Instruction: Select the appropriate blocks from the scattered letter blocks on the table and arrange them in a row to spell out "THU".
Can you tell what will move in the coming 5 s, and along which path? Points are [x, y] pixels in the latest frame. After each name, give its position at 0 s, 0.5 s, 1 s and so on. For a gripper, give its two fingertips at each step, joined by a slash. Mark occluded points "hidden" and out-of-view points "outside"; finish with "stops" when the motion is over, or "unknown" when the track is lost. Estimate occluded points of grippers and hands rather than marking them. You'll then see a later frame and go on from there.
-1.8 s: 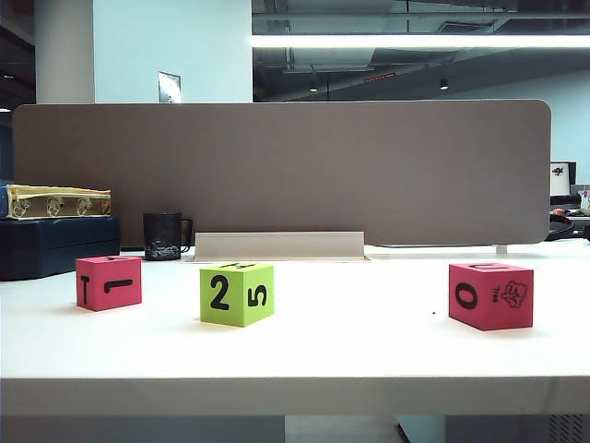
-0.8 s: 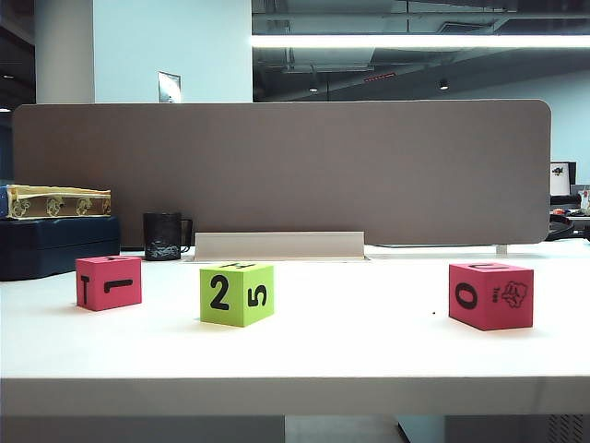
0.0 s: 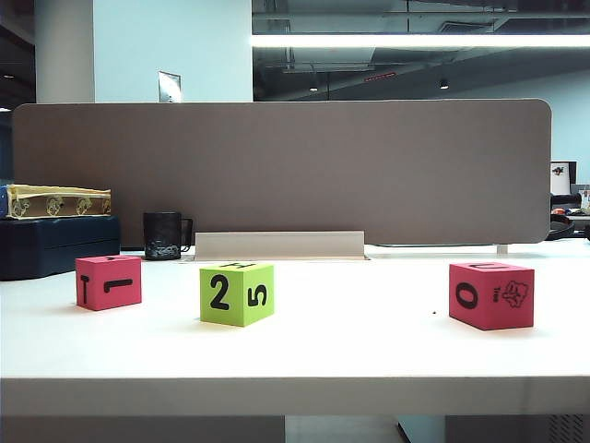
robot's left gripper: outside outside outside outside [39, 123]/[41, 122] [44, 148]/[46, 147] [92, 191]/[94, 190] [122, 224]/[124, 224] [121, 243]/[123, 242] [134, 252]/[136, 251] [171, 249]/[173, 249]
robot's right gripper: outside outside outside [493, 11]/[494, 13] [442, 92]/[443, 93] [448, 87]/[450, 88] [443, 99]/[445, 100] [411, 121]/[412, 121] [396, 130]/[397, 130] stops

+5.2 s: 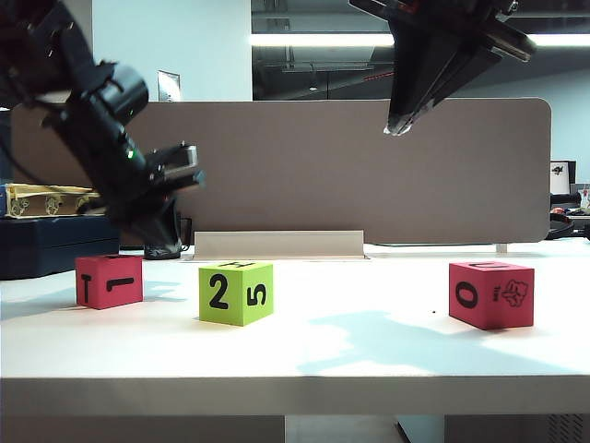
pink block with T and 1: [110, 281] [110, 281] [110, 281] [110, 281] [110, 281] [114, 279] [130, 268] [144, 272] [150, 274] stops
robot's left gripper: [176, 249]/[178, 249] [149, 213]/[151, 212] [136, 236]/[138, 236] [127, 242]/[129, 242] [123, 255]/[125, 255] [135, 254]/[136, 254] [163, 249]/[165, 249] [169, 230]/[171, 229] [134, 232]/[167, 229] [136, 250]/[180, 248] [134, 264]/[168, 264]

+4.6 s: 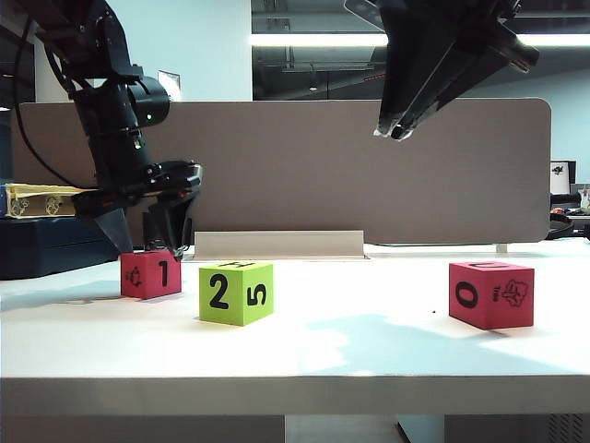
pink block with T and 1: [150, 274] [152, 274] [154, 274] [161, 275] [183, 274] stops
robot's left gripper: [134, 260]/[179, 258] [133, 265]/[167, 264] [130, 271]/[160, 269] [132, 271]/[175, 266] [159, 269]/[201, 262] [128, 268]/[171, 272] [156, 257]/[204, 239] [211, 254]/[257, 253] [226, 259]/[274, 252] [219, 267]/[267, 267] [233, 266]/[280, 270]
robot's right gripper: [387, 133]/[398, 138] [389, 134]/[400, 139] [389, 134]/[400, 139] [389, 134]/[400, 139] [389, 134]/[400, 139] [389, 134]/[400, 139] [399, 138]/[410, 142] [408, 143]/[420, 146] stops

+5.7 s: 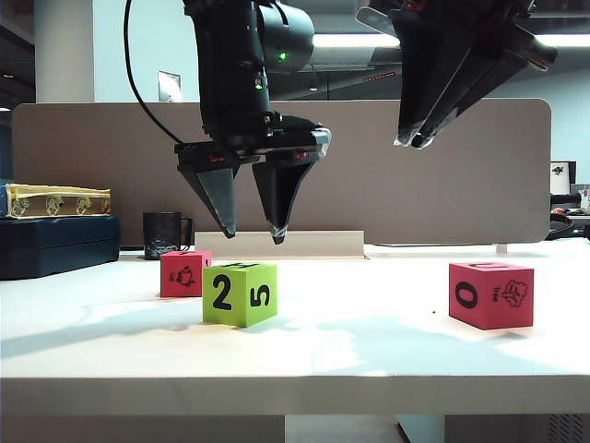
green block with H, 2 and 5: [240, 294] [240, 294] [241, 294] [242, 294] [244, 294] [245, 294] [253, 282] [250, 277] [244, 279] stops
robot's left gripper: [233, 235]/[279, 241] [232, 237]/[278, 244] [219, 265]/[276, 264] [225, 283]/[271, 285] [237, 279]/[278, 282] [241, 279]/[276, 281] [251, 264]/[285, 268] [236, 265]/[268, 269] [226, 263]/[280, 272] [246, 222]/[298, 226] [204, 172]/[255, 172]
robot's right gripper: [408, 142]/[419, 146] [408, 142]/[420, 146] [411, 144]/[423, 147] [410, 143]/[421, 147] [410, 143]/[421, 147] [410, 143]/[422, 147] [412, 144]/[424, 148] [411, 144]/[423, 148] [407, 142]/[419, 146] [408, 142]/[420, 146] [487, 156]/[499, 156]

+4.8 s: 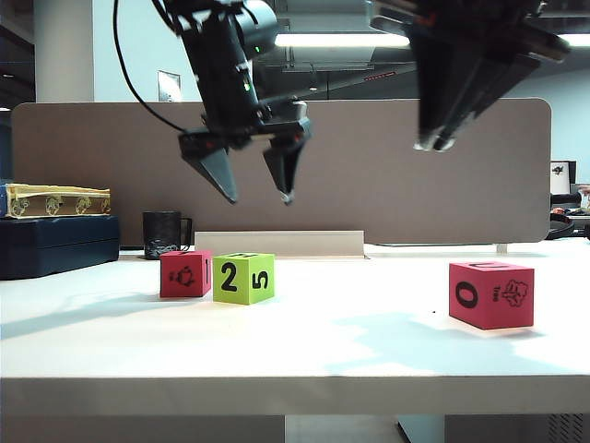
pink block with U and 0: [491, 295] [491, 295] [491, 295] [491, 295] [491, 295] [503, 295] [554, 294] [568, 295] [568, 295] [588, 294] [588, 294]
robot's left gripper: [235, 200]/[287, 202] [228, 174]/[280, 161] [252, 173]/[306, 158] [238, 173]/[290, 164] [230, 173]/[281, 165] [230, 173]/[280, 166] [230, 173]/[280, 166] [230, 173]/[280, 166] [227, 173]/[276, 166] stops
robot's right gripper: [433, 147]/[445, 149] [515, 189]/[527, 188] [466, 227]/[521, 232] [462, 241]/[464, 241] [468, 273]/[470, 273] [497, 281]/[499, 281] [552, 279]/[554, 278] [530, 281]/[532, 281] [562, 278]/[564, 278] outside outside

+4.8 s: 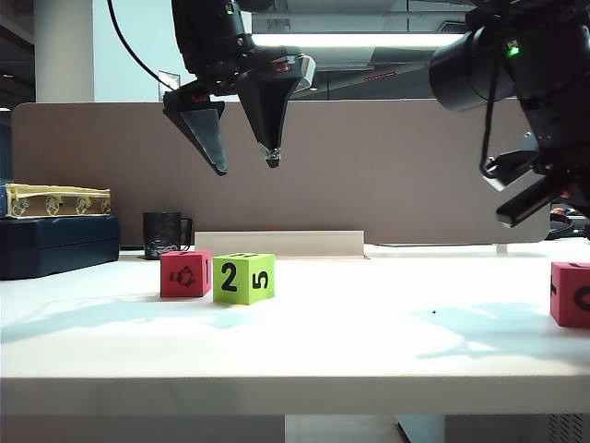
pink block with U and 0: [588, 294] [588, 294] [588, 294] [588, 294] [587, 294] [585, 294] [582, 294] [542, 288] [494, 284] [450, 268] [405, 248]
robot's left gripper: [226, 174]/[275, 167] [226, 174]/[275, 167] [226, 174]/[275, 167] [226, 174]/[275, 167] [229, 121]/[279, 103] [260, 41]/[308, 2] [260, 41]/[308, 3] [258, 43]/[306, 4] [258, 44]/[306, 5] [242, 51]/[291, 18] [240, 53]/[288, 20]
robot's right gripper: outside [536, 256]/[585, 241] [513, 254]/outside [571, 257]/outside [525, 259]/outside [555, 281]/outside [539, 292]/outside [535, 289]/[588, 291] [472, 283]/[516, 290] [418, 242]/[446, 247] [397, 258]/[424, 263]

